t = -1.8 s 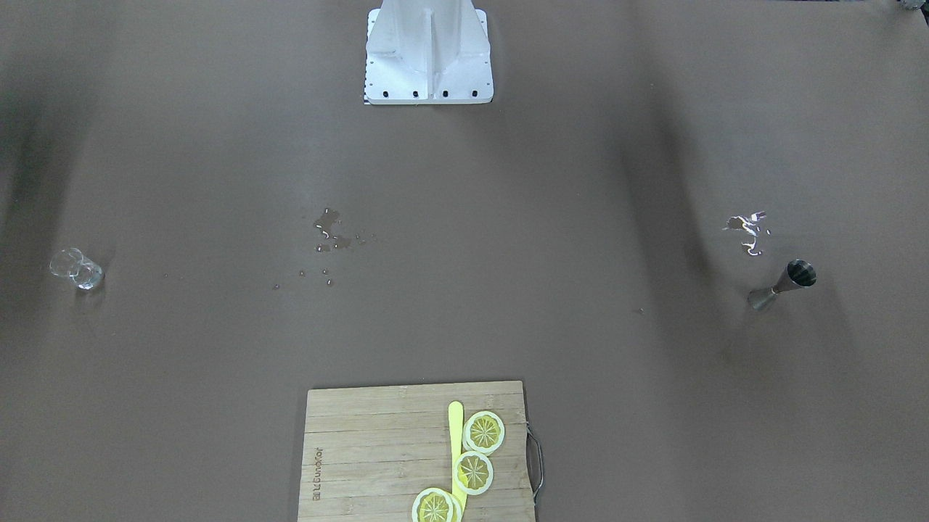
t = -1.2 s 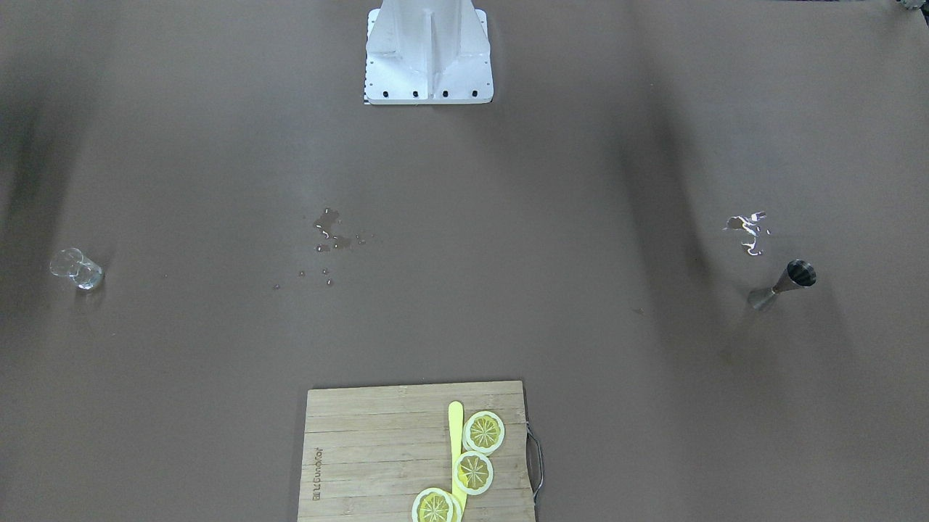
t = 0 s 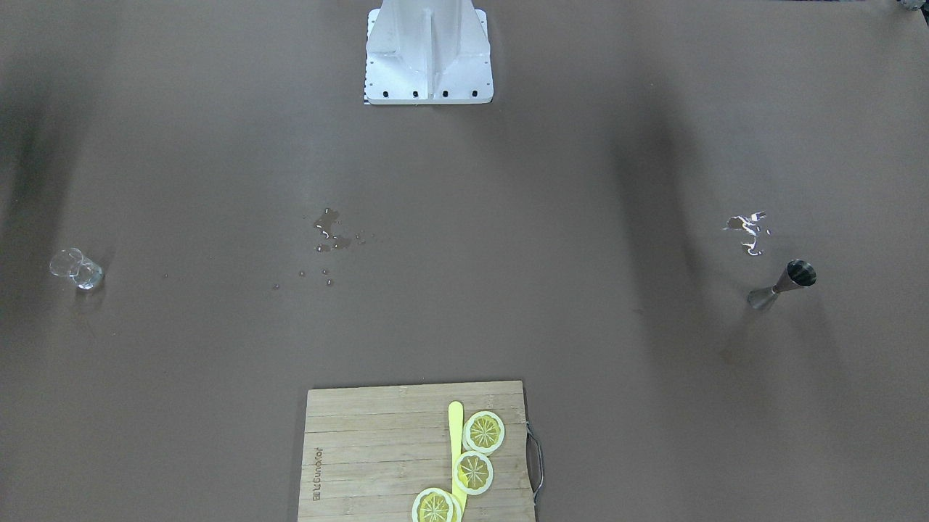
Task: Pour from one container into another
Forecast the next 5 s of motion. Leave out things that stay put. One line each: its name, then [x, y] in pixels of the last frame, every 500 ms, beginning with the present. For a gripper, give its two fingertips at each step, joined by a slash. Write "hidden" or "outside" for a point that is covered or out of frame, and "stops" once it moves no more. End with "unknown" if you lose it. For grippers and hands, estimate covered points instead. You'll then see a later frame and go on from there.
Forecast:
robot's left gripper: outside outside outside outside outside outside/[909, 222] [921, 238]/[857, 243] [895, 243]/[835, 254] [858, 245]/[804, 257] [822, 250]/[775, 261] [802, 262]/[756, 272]
robot's right gripper: outside outside outside outside outside outside outside [39, 231]/outside [39, 201]/outside [34, 197]/outside [43, 215]/outside

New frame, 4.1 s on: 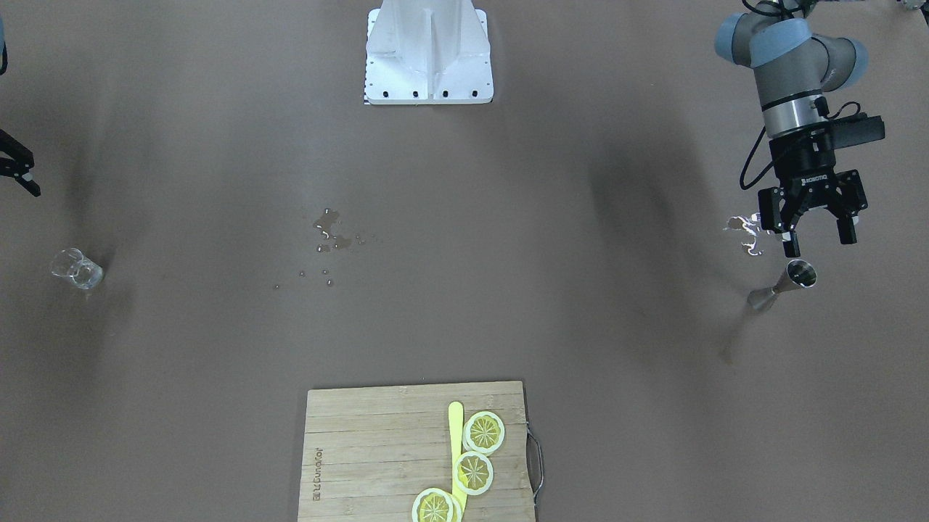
robot's left gripper: [849, 245]/[797, 257] [815, 252]/[768, 263] [800, 267]/[755, 277] [798, 276]/[753, 286] [801, 279]/[757, 290] [809, 288]/[767, 300] [806, 293]/[771, 304] [800, 298]/[779, 305] [798, 298]/[778, 304] stops
robot's right gripper: [37, 195]/outside [34, 203]/outside [50, 220]/outside [87, 232]/[37, 265] [87, 239]/[35, 271] [96, 247]/[44, 277] [103, 248]/[52, 278] [106, 251]/[56, 281] [107, 253]/[56, 282] [111, 256]/[65, 282] [106, 264]/[78, 280]

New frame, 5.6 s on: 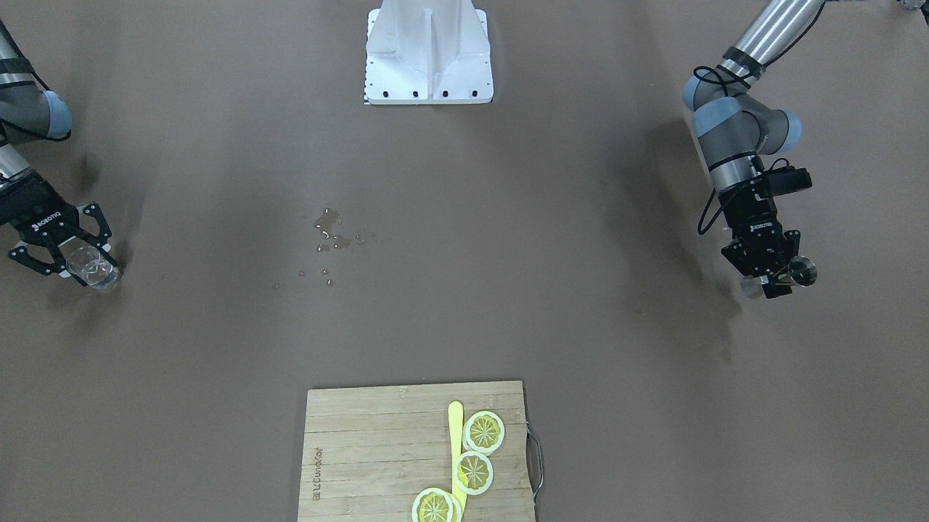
small clear glass measuring cup: [90, 265] [96, 275] [103, 284] [117, 290] [135, 292] [132, 294] [130, 296] [148, 290] [175, 281] [208, 266] [242, 249]
steel double-cone jigger: [780, 278] [753, 260] [727, 241] [696, 226] [657, 214] [598, 205] [539, 195] [492, 206] [450, 228] [412, 242] [384, 243]
robot's left gripper: [785, 295]/[774, 298] [773, 284]/[762, 286] [731, 262]/[720, 263] [701, 248]/[689, 248] [655, 240]/[642, 237] [583, 222]/[572, 216] [533, 217]/[523, 209] [485, 226]/[477, 217] [443, 250]/[436, 240] [411, 267]/[406, 256] [381, 266]/[378, 256]
robot's right gripper: [113, 266]/[87, 283] [121, 278]/[95, 298] [131, 283]/[107, 306] [135, 293]/[111, 318] [158, 283]/[138, 309] [154, 286]/[134, 312] [156, 287]/[136, 313] [146, 289]/[125, 315] [182, 280]/[163, 309] [228, 253]/[213, 283] [254, 243]/[240, 273]

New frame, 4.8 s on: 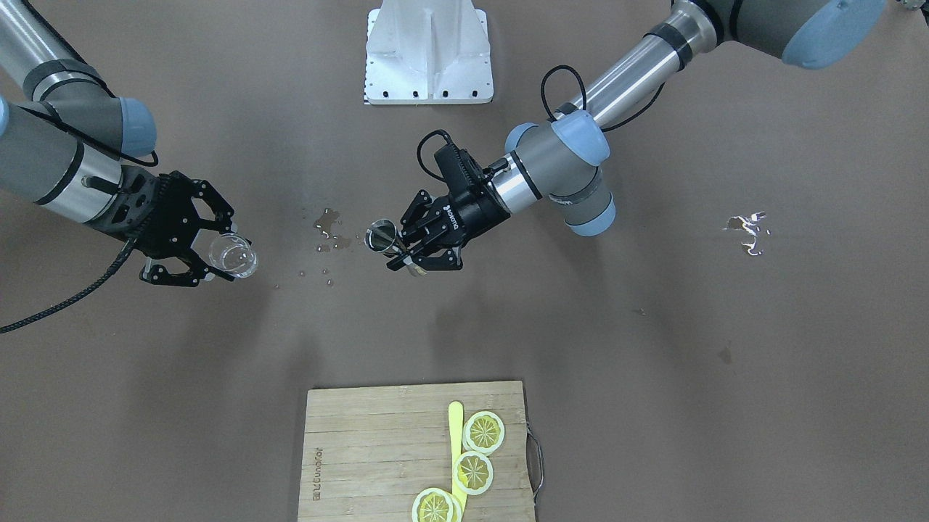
small clear glass measuring cup: [232, 255] [258, 239] [282, 221] [290, 198] [296, 179] [298, 183] [300, 186] [302, 187] [304, 182] [306, 177] [307, 171]
steel double-cone jigger: [392, 245] [373, 239] [355, 233] [351, 229] [347, 224] [344, 217] [342, 210] [342, 205] stops
robot's left gripper: [390, 267]/[386, 256] [374, 264]/[371, 253] [352, 254]/[349, 243] [344, 246]/[341, 235] [343, 245]/[340, 234] [340, 240]/[338, 229] [336, 229]/[334, 218] [334, 224]/[332, 214] stops
robot's right gripper: [247, 246]/[232, 276] [267, 234]/[255, 265] [284, 219]/[275, 249] [289, 198]/[282, 227] [288, 175]/[283, 203] [282, 179]/[277, 208] [287, 191]/[281, 220] [289, 182]/[284, 211] [286, 176]/[282, 205] [285, 169]/[282, 199] [284, 161]/[283, 190]

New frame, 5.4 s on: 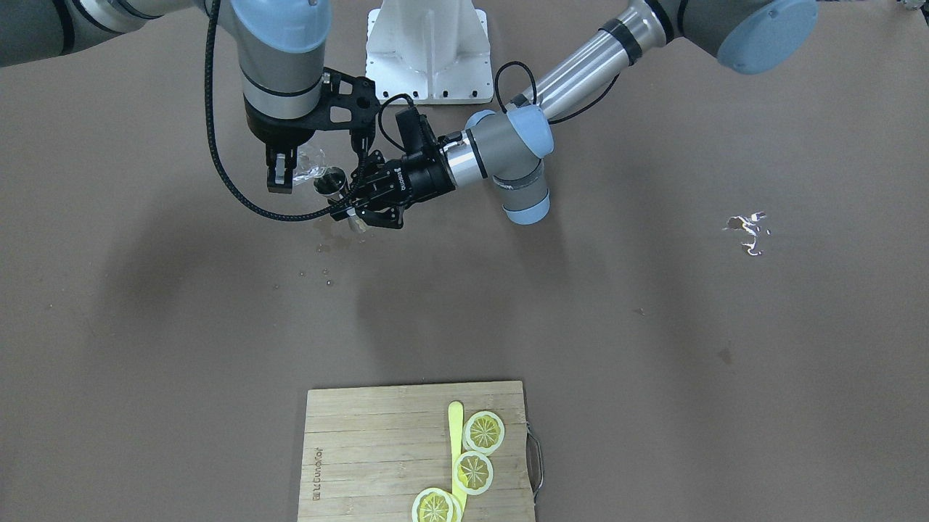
small clear glass measuring cup: [308, 167] [306, 164] [305, 162] [305, 162] [306, 162] [307, 161] [305, 157] [269, 163] [190, 190] [110, 217] [72, 232]
steel double-cone jigger: [341, 197] [341, 194] [341, 191] [340, 190] [340, 189] [340, 189] [340, 188] [343, 186] [350, 180] [357, 174] [407, 166]
robot's left gripper: [333, 215]/[331, 205] [332, 213]/[330, 202] [331, 210]/[330, 199] [331, 208]/[329, 198] [331, 207]/[329, 197] [330, 207]/[328, 196] [330, 207]/[328, 196] [330, 206]/[328, 196] [329, 203]/[327, 192] [345, 195]/[343, 185] [384, 193]/[381, 183]
robot's right gripper: [283, 157]/[282, 187] [281, 153]/[280, 183] [276, 150]/[275, 181] [274, 148]/[274, 179] [275, 150]/[276, 181] [278, 149]/[279, 181] [272, 141]/[274, 172] [272, 155]/[270, 186] [217, 186]/[210, 217] [121, 209]/[107, 241] [76, 212]/[59, 241]

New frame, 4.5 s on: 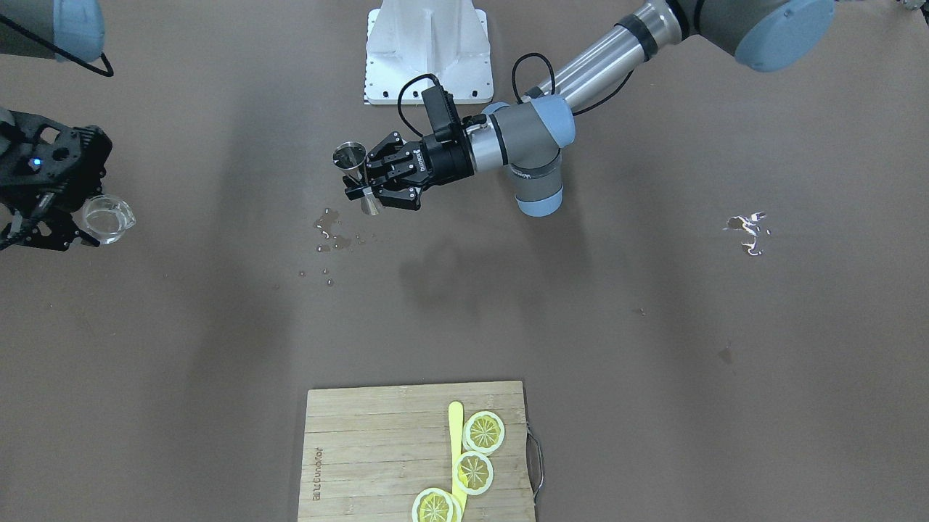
small clear glass measuring cup: [106, 219] [70, 233] [36, 246] [35, 264] [33, 281] [34, 297] [64, 290] [68, 290] [72, 291] stops
steel double-cone jigger: [357, 174] [410, 166] [463, 157] [518, 149] [573, 141] [626, 134] [652, 149] [673, 172] [687, 194] [696, 215] [704, 231]
robot's left gripper: [347, 195]/[345, 184] [386, 193]/[384, 183] [448, 178]/[444, 169] [527, 159]/[520, 150] [586, 144]/[577, 136] [615, 162]/[603, 154] [644, 178]/[631, 172] [670, 203]/[656, 199] [686, 222]/[672, 220] [697, 240]/[684, 239] [707, 257]/[694, 258]
robot's right gripper: [116, 210]/[102, 241] [75, 213]/[57, 242] [55, 241]/[34, 267] [41, 272]/[16, 297] [36, 290]/[9, 314] [61, 293]/[35, 317] [91, 288]/[68, 311] [96, 288]/[73, 311] [97, 289]/[74, 311] [98, 288]/[76, 310] [102, 277]/[63, 314]

